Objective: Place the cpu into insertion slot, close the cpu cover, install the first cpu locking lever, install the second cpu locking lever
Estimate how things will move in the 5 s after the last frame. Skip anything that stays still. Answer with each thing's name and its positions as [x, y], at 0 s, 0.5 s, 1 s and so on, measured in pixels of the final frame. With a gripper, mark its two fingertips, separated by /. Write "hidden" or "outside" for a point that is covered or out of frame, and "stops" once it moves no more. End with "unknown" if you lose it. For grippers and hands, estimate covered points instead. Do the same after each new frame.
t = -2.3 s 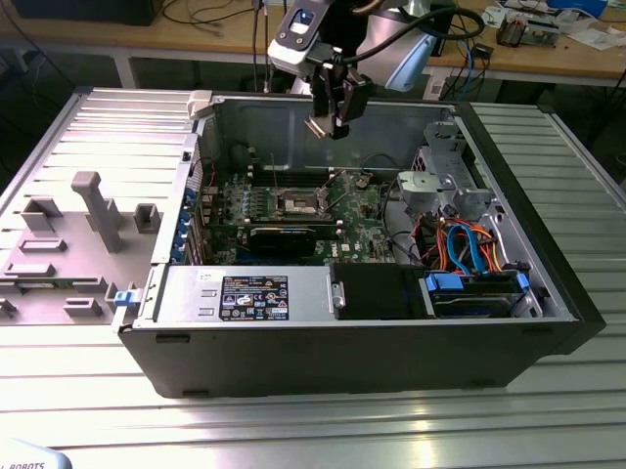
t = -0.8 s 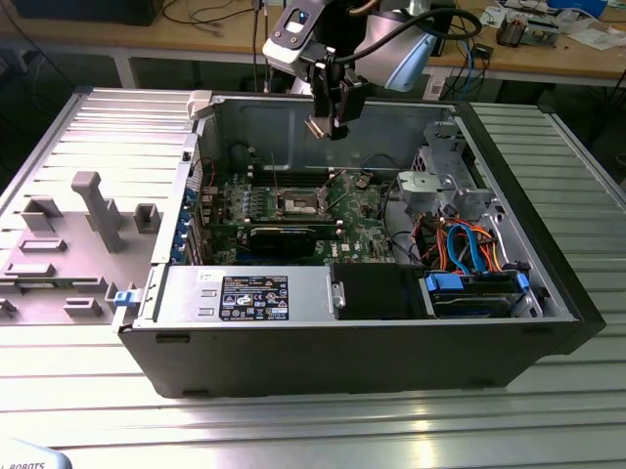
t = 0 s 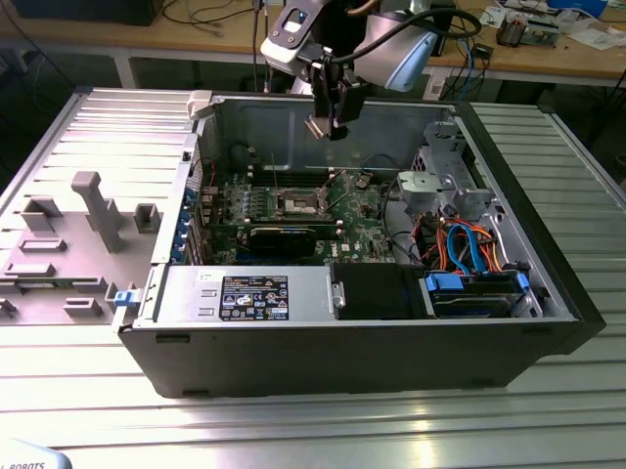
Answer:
silver CPU chip: [322, 126] [322, 127] [321, 128] [320, 128] [318, 130] [318, 130] [317, 132] [317, 135] stops
gripper: [336, 137]/[323, 119] [335, 138]/[324, 120] [333, 138]/[322, 120] [332, 139]/[322, 121] [330, 141]/[321, 123] [329, 142]/[320, 123] [329, 143]/[320, 125] [327, 146]/[320, 128] stops

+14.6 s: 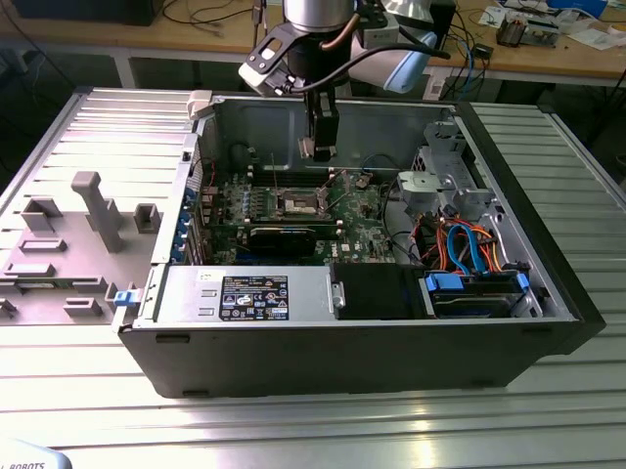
silver CPU chip: [314, 148] [314, 150] [313, 153] [312, 159] [311, 166] [309, 173] [306, 178] [303, 181] [301, 184] stops
gripper: [321, 159]/[317, 140] [321, 160]/[317, 141] [320, 165]/[316, 146] [319, 173]/[316, 154] [317, 179]/[314, 160] [315, 185]/[312, 166] [311, 189]/[309, 170] [308, 192]/[306, 173] [306, 194]/[304, 175] stops

